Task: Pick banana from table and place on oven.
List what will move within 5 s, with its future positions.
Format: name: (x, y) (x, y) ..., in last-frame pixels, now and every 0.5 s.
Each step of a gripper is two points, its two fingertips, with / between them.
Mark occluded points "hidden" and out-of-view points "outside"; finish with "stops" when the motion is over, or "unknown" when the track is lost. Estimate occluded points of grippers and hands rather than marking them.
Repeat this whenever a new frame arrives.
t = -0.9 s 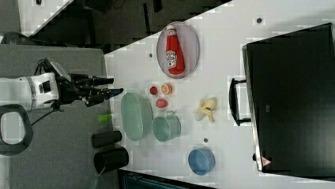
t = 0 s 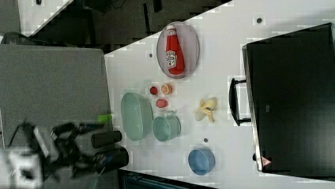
yellow peeled banana plush: (206, 109) (206, 109) (206, 109) (206, 107) (205, 106) (196, 102) (175, 95) (154, 88) (165, 86) (212, 89) (258, 91)
black robot gripper: (104, 125)/(115, 155) (139, 114)/(151, 138) (174, 103)/(187, 121) (189, 104)/(201, 118) (196, 106)/(205, 114) (193, 105)/(201, 110) (171, 99)/(182, 104) (149, 93)/(163, 97) (159, 91)/(174, 98) (203, 92)/(217, 105) (246, 94)/(260, 113)

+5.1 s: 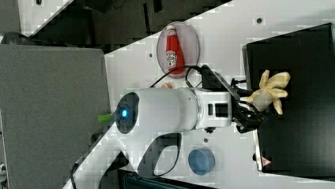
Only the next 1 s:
black robot gripper: (256, 94)/(270, 114) (203, 88)/(220, 111) (136, 84)/(151, 102)

